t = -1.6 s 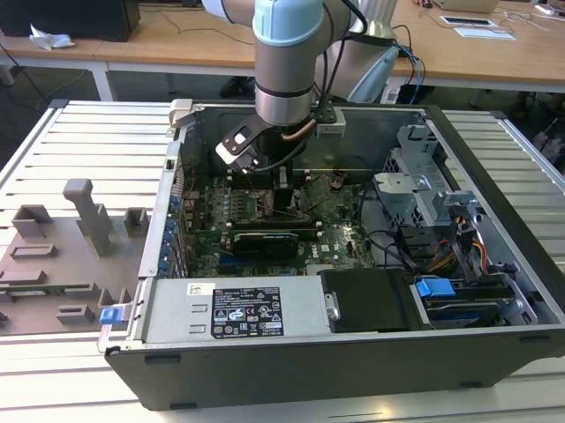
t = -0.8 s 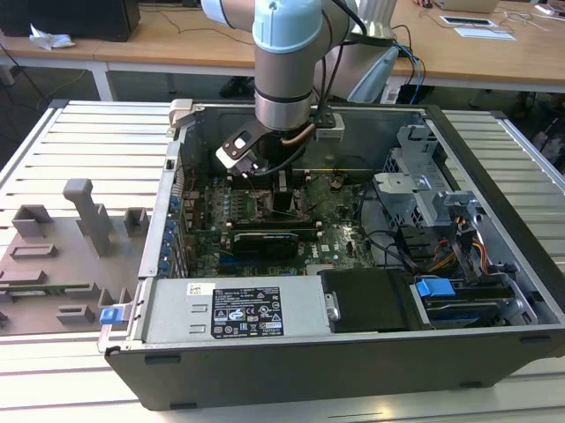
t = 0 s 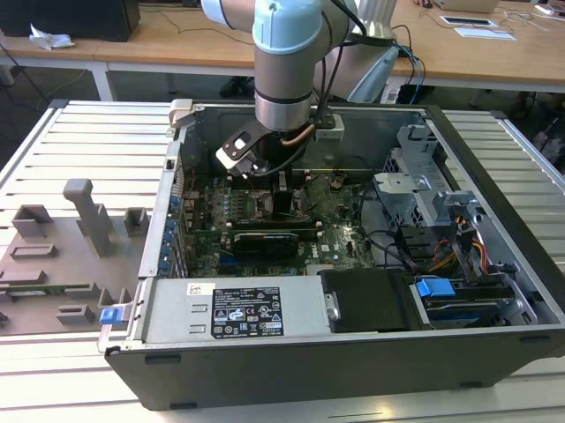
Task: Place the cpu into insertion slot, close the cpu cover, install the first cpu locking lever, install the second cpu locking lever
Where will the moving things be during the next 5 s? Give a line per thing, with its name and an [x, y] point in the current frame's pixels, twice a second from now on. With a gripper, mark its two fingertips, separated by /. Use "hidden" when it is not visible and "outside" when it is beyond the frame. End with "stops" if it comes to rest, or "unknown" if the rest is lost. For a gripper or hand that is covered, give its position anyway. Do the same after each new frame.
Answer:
gripper: [280, 218]/[278, 195] [279, 217]/[277, 194] [278, 216]/[276, 193] [277, 215]/[275, 192] [278, 211]/[276, 188] [278, 205]/[276, 184] [278, 190]/[278, 183] [279, 168]/[279, 167] [280, 157]/[280, 157] [281, 152]/[281, 152] [281, 152]/[281, 152]

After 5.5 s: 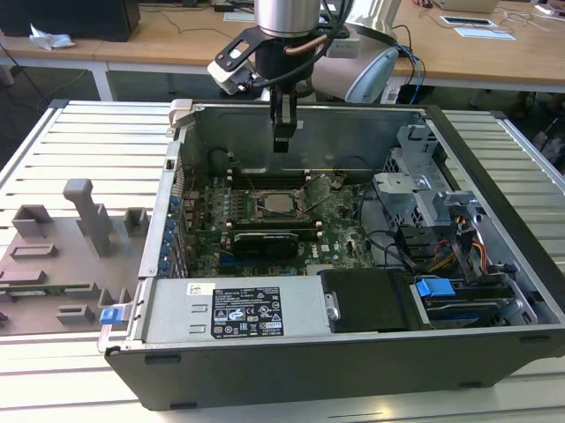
gripper: [281, 152]/[281, 152] [284, 152]/[284, 152] [296, 152]/[296, 152] [308, 152]/[308, 152] [326, 152]/[326, 152] [335, 151]/[335, 151] [339, 151]/[339, 151] [341, 152]/[341, 152] stops

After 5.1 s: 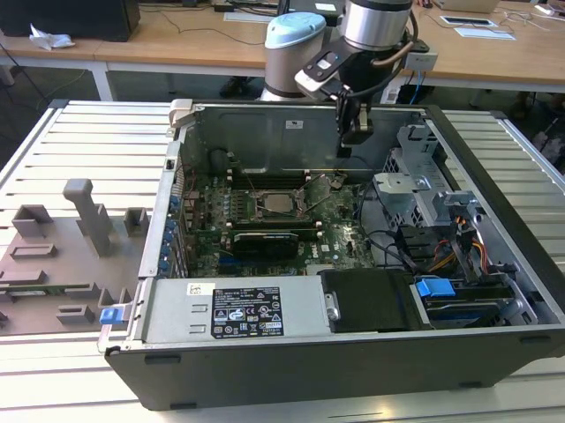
gripper: [342, 157]/[342, 157] [343, 158]/[343, 158] [342, 161]/[342, 160] [341, 165]/[341, 164] [340, 169]/[340, 169] [340, 173]/[340, 172] [341, 177]/[341, 176] [339, 183]/[339, 183] [333, 184]/[333, 184] [328, 184]/[328, 184] [323, 184]/[323, 184]

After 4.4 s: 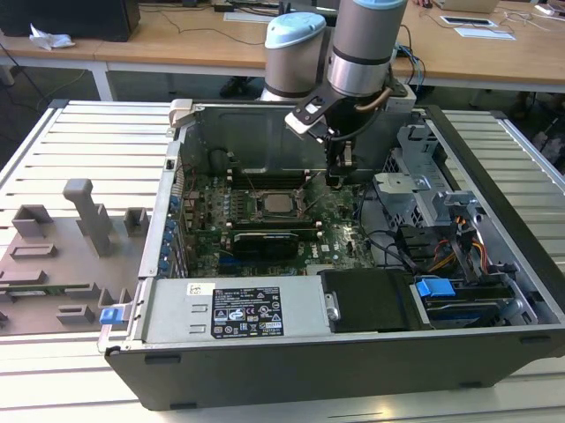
metal CPU socket cover: [312, 191] [309, 191] [306, 190] [304, 189] [302, 189] [301, 189] [299, 189] [289, 196] [280, 202] stops
gripper: [329, 184]/[329, 184] [324, 184]/[324, 184] [322, 184]/[322, 184] [319, 185]/[319, 185] [315, 185]/[315, 185] [312, 186]/[312, 185] [309, 186]/[309, 186] [306, 187]/[306, 187] [297, 190]/[297, 190] [286, 193]/[286, 193] [287, 185]/[287, 184]

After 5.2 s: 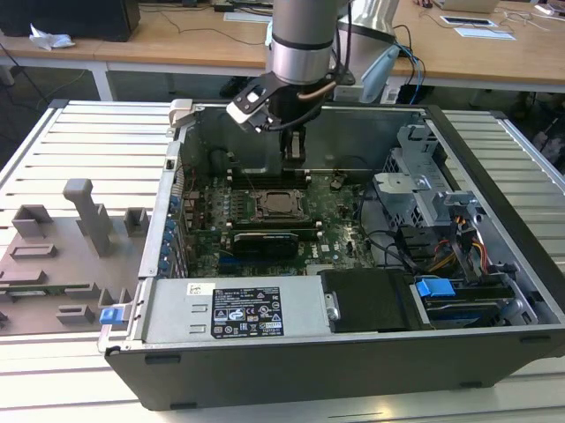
gripper: [287, 179]/[287, 179] [289, 167]/[289, 166] stops

